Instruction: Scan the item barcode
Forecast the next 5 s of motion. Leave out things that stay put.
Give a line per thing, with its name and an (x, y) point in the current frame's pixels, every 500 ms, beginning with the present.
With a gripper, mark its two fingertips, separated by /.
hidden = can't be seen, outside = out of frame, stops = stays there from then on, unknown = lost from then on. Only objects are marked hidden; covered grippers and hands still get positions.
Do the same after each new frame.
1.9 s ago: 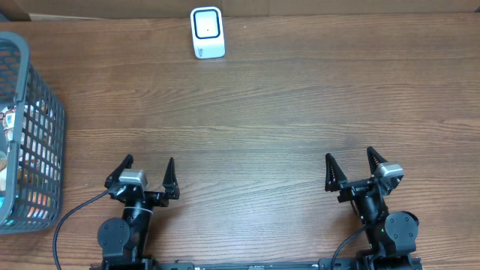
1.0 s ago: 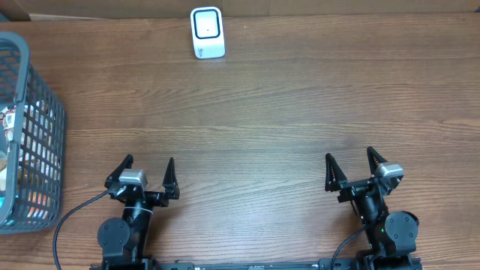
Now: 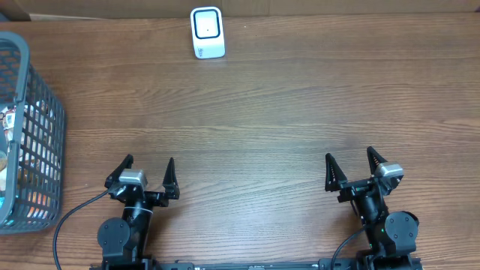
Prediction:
robot's left gripper: (131, 156)/(171, 159) (130, 157)/(169, 158) (128, 157)/(167, 158) (121, 155)/(163, 157) (117, 132)/(161, 132) (119, 127)/(162, 123) (111, 111)/(150, 104) outside/(13, 88) outside outside outside

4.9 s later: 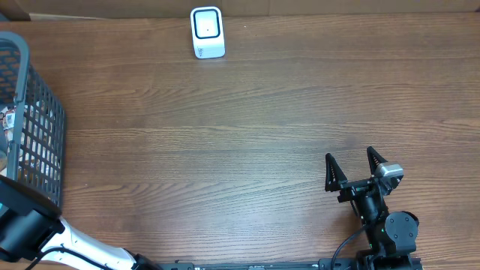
small jar with green lid: (1, 160) (1, 160) (1, 159) (11, 116) (20, 73) (58, 59) (138, 88) (217, 117) (235, 123) (234, 120) (233, 119)
robot's left gripper: outside outside outside outside outside (60, 64)/(82, 44) (161, 83)/(185, 75) (218, 112)/(240, 112) (223, 111)/(247, 111) (219, 113)/(247, 114) (214, 95)/(248, 95)

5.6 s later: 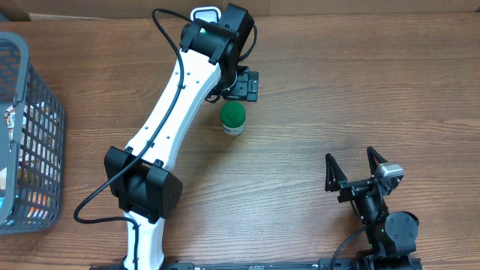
cream and brown snack pouch: (24, 146) (24, 146) (24, 146) (24, 146) (24, 146) (24, 146) (24, 146) (24, 146) (24, 144) (23, 142) (19, 135)
robot's left gripper: (211, 95)/(249, 96) (211, 95)/(249, 96) (156, 60)/(199, 54) outside outside outside outside outside/(20, 135) (2, 158)/(31, 139) (14, 157)/(37, 142) (30, 146)/(31, 145)

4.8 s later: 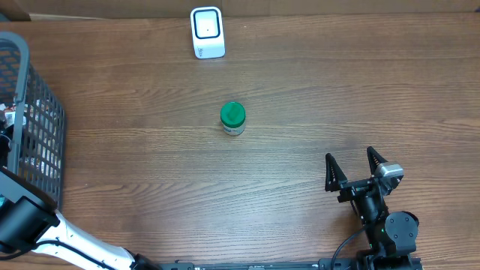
cream and brown snack pouch: (23, 140) (12, 123) (1, 101) (54, 91) (121, 87) (167, 103) (191, 122) (199, 128) stops
robot's left gripper: (26, 150)/(35, 143) (27, 141)/(28, 140) outside outside (110, 74)/(110, 74) (172, 104)/(172, 104) (186, 122)/(191, 119) (166, 125)/(197, 110) (64, 81)/(96, 65) outside (2, 195)/(10, 172)

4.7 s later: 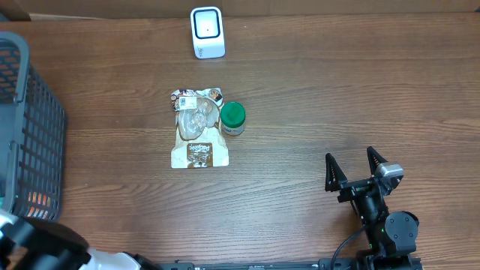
small orange packet: (38, 203) (38, 203) (38, 203) (38, 203) (29, 184) (16, 140) (5, 105) hidden hidden hidden (271, 129)
robot's left gripper: outside (12, 197)/(18, 179) (31, 209)/(37, 195) (33, 202)/(33, 202) outside outside (23, 77)/(23, 77) (140, 64)/(140, 64) (227, 85)/(227, 85) (279, 104)/(279, 104) (281, 117)/(288, 133)

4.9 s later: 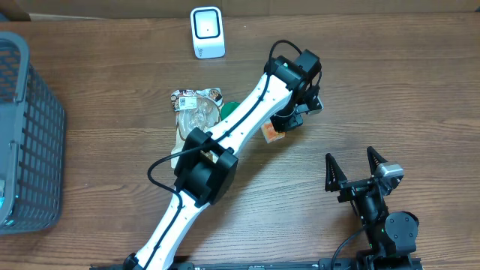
robot's left gripper: (281, 120)/(285, 129) (277, 74)/(296, 104) (113, 27)/(144, 27) outside outside outside/(0, 164) outside outside/(2, 171) (0, 180)/(0, 180) outside (104, 54)/(104, 54)

